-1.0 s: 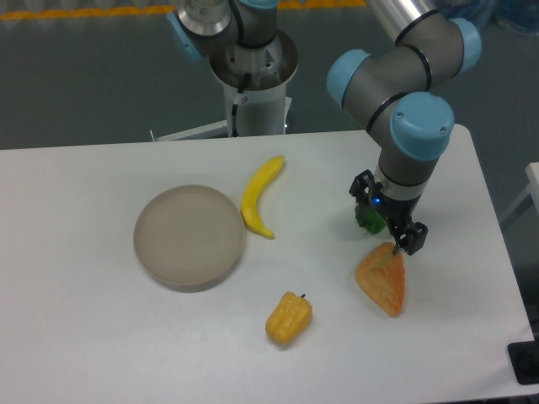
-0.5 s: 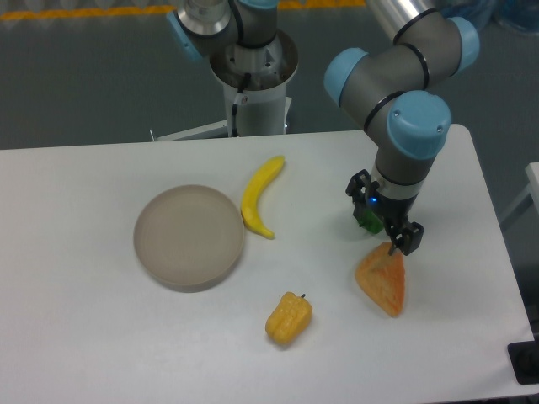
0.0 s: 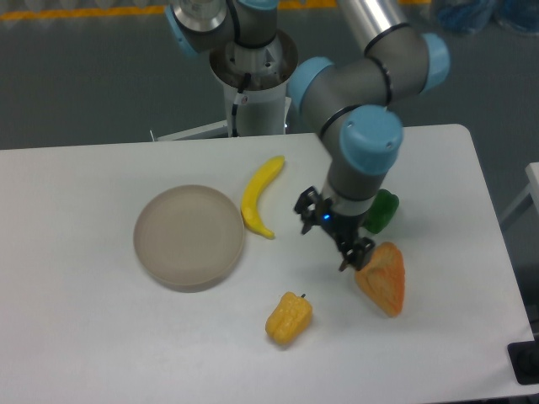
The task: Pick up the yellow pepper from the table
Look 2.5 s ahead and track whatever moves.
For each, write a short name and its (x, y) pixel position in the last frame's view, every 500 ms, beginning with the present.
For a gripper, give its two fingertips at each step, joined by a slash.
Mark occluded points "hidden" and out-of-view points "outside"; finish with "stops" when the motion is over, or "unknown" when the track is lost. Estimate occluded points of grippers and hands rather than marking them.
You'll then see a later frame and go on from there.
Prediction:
yellow bell pepper: (289, 319) (289, 319) (289, 319) (289, 319) (297, 310) (340, 261)
gripper: (341, 265)/(307, 232) (319, 299)/(279, 273) (316, 318)/(276, 293) (308, 322)/(270, 296) (297, 312)/(292, 309) (345, 258)/(340, 254)

